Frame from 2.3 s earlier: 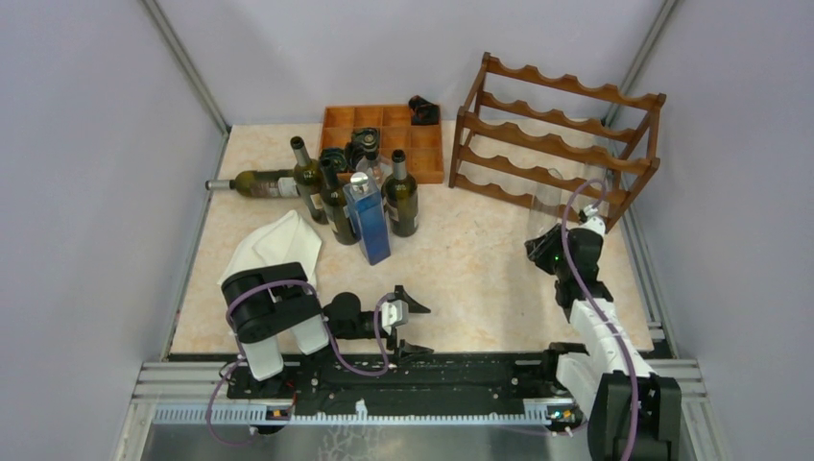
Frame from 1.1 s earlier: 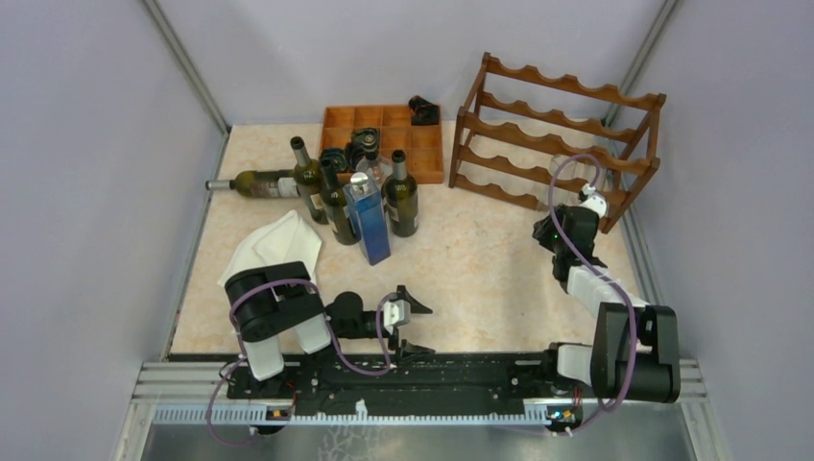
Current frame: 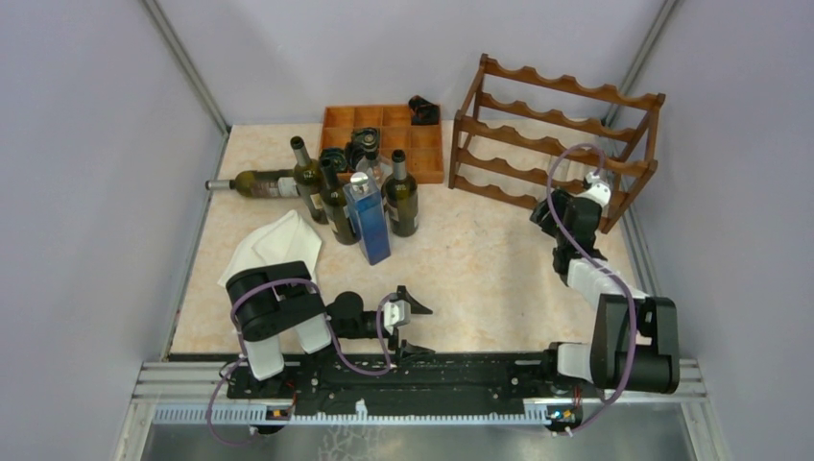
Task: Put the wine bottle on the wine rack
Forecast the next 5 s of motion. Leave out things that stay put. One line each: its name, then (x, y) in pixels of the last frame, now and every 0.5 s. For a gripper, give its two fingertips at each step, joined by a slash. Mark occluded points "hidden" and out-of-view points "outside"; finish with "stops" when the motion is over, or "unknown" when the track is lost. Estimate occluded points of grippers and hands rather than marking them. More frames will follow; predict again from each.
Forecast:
robot's right gripper: (538, 206)/(556, 216) (537, 228)/(553, 238) (535, 222)/(548, 232) (535, 220)/(545, 229) (539, 215)/(545, 222) (540, 214)/(545, 220) stops

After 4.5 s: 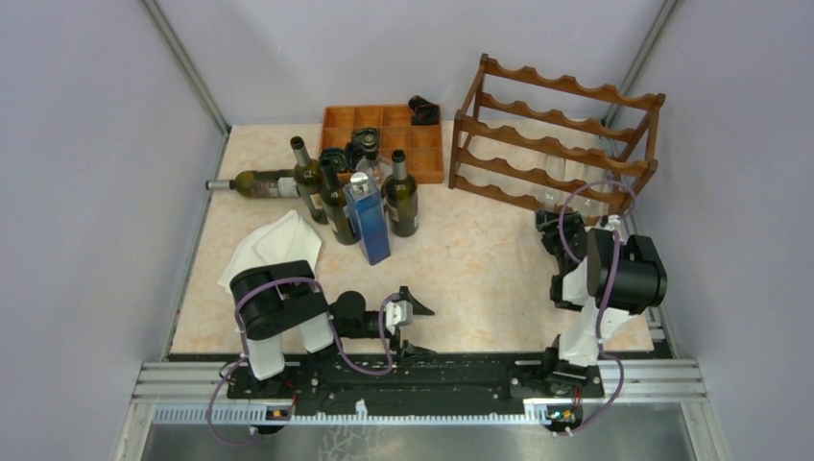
robot's right gripper: (539, 210)/(546, 223) (543, 209)/(548, 221) (545, 208)/(548, 218) (545, 209)/(548, 219) (545, 209)/(547, 216) (550, 208)/(551, 215) (553, 206)/(554, 212) (554, 201)/(556, 208) (548, 210)/(549, 216) (541, 210)/(542, 220) (538, 214)/(540, 227)

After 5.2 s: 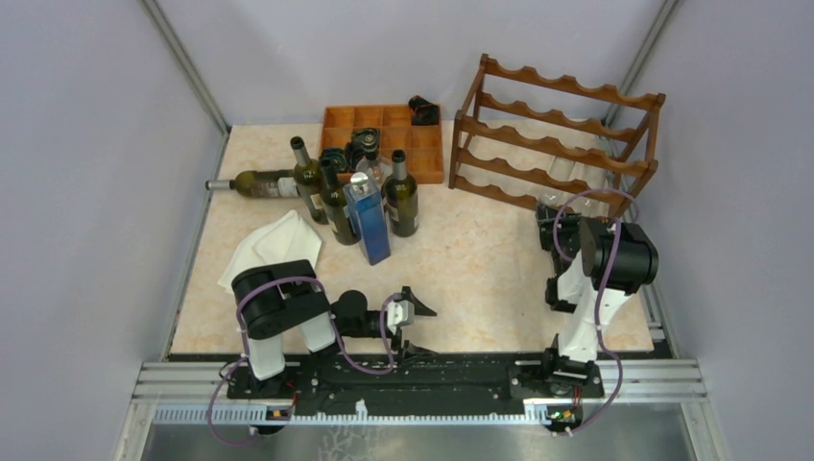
clear glass bottle: (556, 182) (556, 182) (556, 181) (556, 181) (557, 179) (557, 177) (560, 172) (560, 168) (560, 166) stops
robot's right gripper: (539, 203)/(542, 217) (540, 197)/(543, 210) (542, 204)/(543, 210) (543, 205)/(545, 211) (545, 202)/(547, 208) (545, 202)/(547, 208) (545, 198)/(549, 203) (547, 193)/(551, 199) (550, 186)/(555, 192) stops

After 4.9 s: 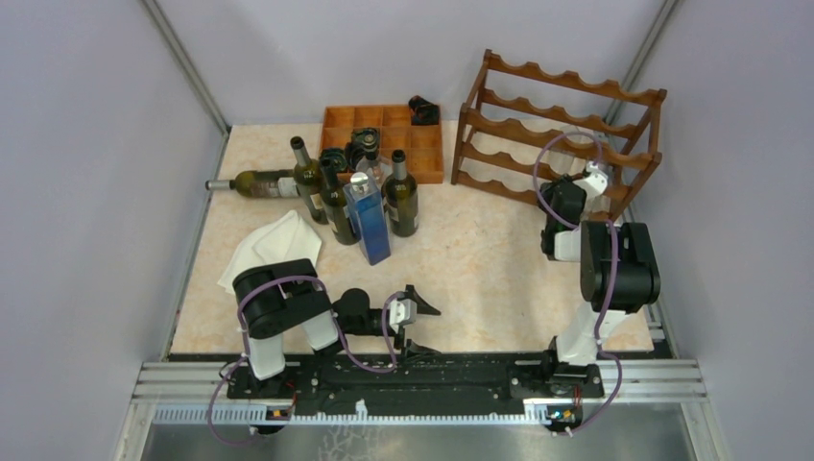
clear glass bottle: (562, 162) (562, 162) (562, 162) (562, 162) (562, 162) (562, 163) (559, 169) (556, 175) (554, 180) stops
wooden wine rack: (557, 136) (557, 136) (557, 136) (557, 136) (557, 136) (557, 137) (556, 144) (554, 151) stops
robot's left gripper: (441, 315)/(441, 353) (441, 315)/(441, 353) (442, 316)/(441, 353) (442, 316)/(441, 353) (442, 316)/(441, 353) (441, 316)/(441, 353) (442, 317)/(441, 354) (442, 317)/(441, 354) (442, 317)/(441, 354) (442, 318)/(441, 355) (464, 327)/(460, 369)
robot's right gripper: (547, 186)/(553, 191) (547, 187)/(558, 197) (551, 183)/(565, 195) (534, 191)/(556, 205) (532, 166)/(540, 189) (539, 159)/(538, 184) (546, 168)/(545, 177) (545, 182)/(544, 191) (544, 182)/(544, 205) (540, 185)/(548, 207) (499, 229)/(520, 237)

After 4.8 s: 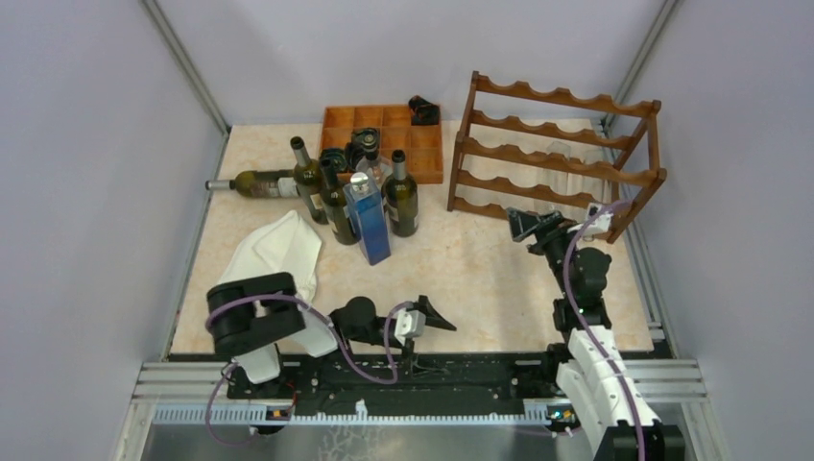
blue square bottle: (368, 222) (368, 222) (368, 222) (368, 222) (368, 222) (366, 222) (364, 223) (371, 244) (392, 264) (407, 270) (408, 278)
robot's left gripper: (457, 330)/(452, 370) (463, 299)/(466, 343) (437, 215)/(466, 254) (352, 183)/(393, 183) (335, 201)/(375, 186) (346, 206)/(384, 192) (347, 214)/(373, 205) (339, 235)/(367, 229) (370, 252)/(390, 254) (379, 264)/(393, 262) (379, 278)/(389, 273)
robot's right gripper: (509, 209)/(529, 217) (493, 243)/(514, 250) (482, 251)/(501, 255) (483, 248)/(502, 251) (484, 248)/(502, 251) (484, 248)/(502, 252) (484, 248)/(502, 252) (484, 248)/(502, 252) (474, 256)/(491, 251) (435, 276)/(452, 248) (419, 297)/(432, 259)

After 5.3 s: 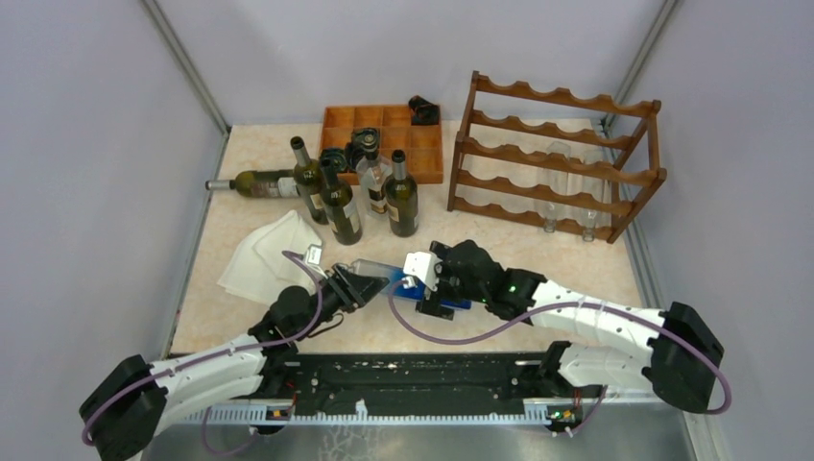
blue square bottle: (408, 283) (420, 289) (431, 296) (442, 303) (443, 316) (443, 329) (445, 337) (441, 338) (437, 337) (435, 331) (432, 323)
robot's left gripper: (379, 282)/(387, 278) (381, 285)/(389, 282) (379, 289)/(392, 289) (372, 287)/(388, 301) (395, 277)/(410, 293) (427, 310)/(436, 315) (435, 325)/(444, 331) (432, 330)/(443, 340) (436, 338)/(441, 343) (427, 340)/(434, 341) (418, 335)/(426, 336)
robot's right gripper: (427, 302)/(436, 263) (427, 306)/(430, 280) (443, 314)/(444, 289) (474, 315)/(473, 289) (484, 323)/(478, 298) (483, 327)/(473, 302) (487, 332)/(476, 308) (480, 328)/(470, 304) (479, 329)/(469, 305) (472, 326)/(464, 285) (446, 297)/(467, 257)

